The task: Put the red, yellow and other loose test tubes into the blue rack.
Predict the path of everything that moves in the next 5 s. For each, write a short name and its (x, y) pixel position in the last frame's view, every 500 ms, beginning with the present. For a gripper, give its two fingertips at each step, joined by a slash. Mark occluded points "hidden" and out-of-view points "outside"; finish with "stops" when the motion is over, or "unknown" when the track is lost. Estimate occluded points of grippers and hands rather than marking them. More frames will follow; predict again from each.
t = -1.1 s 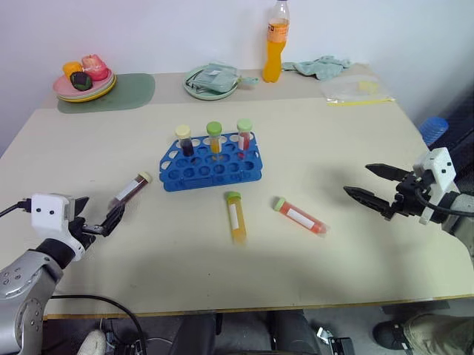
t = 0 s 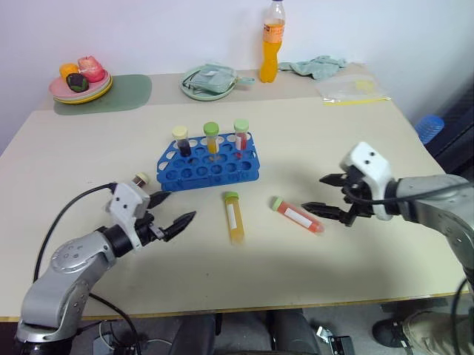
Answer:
red test tube with light green cap: (298, 216) (297, 218) (285, 200) (255, 152) (243, 139) (244, 147) (245, 156) (244, 158) stops
yellow test tube with green cap: (235, 218) (235, 218) (234, 218) (234, 217) (233, 217) (232, 217) (232, 217) (232, 217) (232, 217) (232, 209) (232, 176)
left gripper: (172, 192)/(196, 212) (206, 215)/(224, 244) (209, 215)/(228, 245) (181, 187)/(207, 205) (170, 171)/(199, 184) (173, 169)/(203, 181) (175, 176)/(203, 189) (173, 184)/(200, 199) (171, 199)/(195, 217) (170, 204)/(195, 222) (163, 197)/(191, 214)
right gripper: (301, 205)/(319, 180) (288, 215)/(301, 199) (276, 198)/(286, 190) (249, 147)/(262, 143) (237, 133)/(251, 131) (235, 141)/(252, 137) (234, 149)/(263, 139) (255, 167)/(277, 156) (225, 205)/(231, 200) (226, 204)/(232, 198) (224, 172)/(234, 167)

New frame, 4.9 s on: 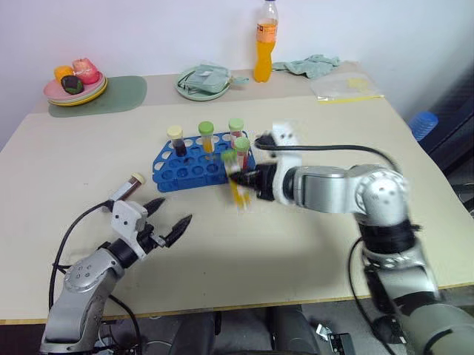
yellow test tube with green cap: (236, 180) (216, 157) (206, 145) (205, 155) (210, 163) (209, 162) (209, 162) (212, 161) (219, 160) stops
dark brown test tube with cream cap: (123, 193) (122, 194) (121, 195) (121, 194) (122, 194) (120, 195) (120, 195) (118, 176) (138, 143) (185, 155) (190, 153)
left gripper: (165, 197)/(193, 214) (155, 197)/(184, 210) (149, 196)/(178, 208) (148, 197)/(177, 208) (141, 195)/(171, 203) (124, 175)/(130, 176) (122, 185)/(139, 196) (116, 169)/(127, 175) (129, 139)/(145, 142) (179, 148)/(193, 148) (182, 147)/(197, 149)
right gripper: (228, 176)/(237, 172) (209, 154)/(220, 148) (199, 143)/(211, 137) (193, 149)/(208, 140) (175, 135)/(206, 113) (220, 157)/(244, 126) (228, 190)/(248, 156) (235, 195)/(256, 163) (246, 203)/(267, 175) stops

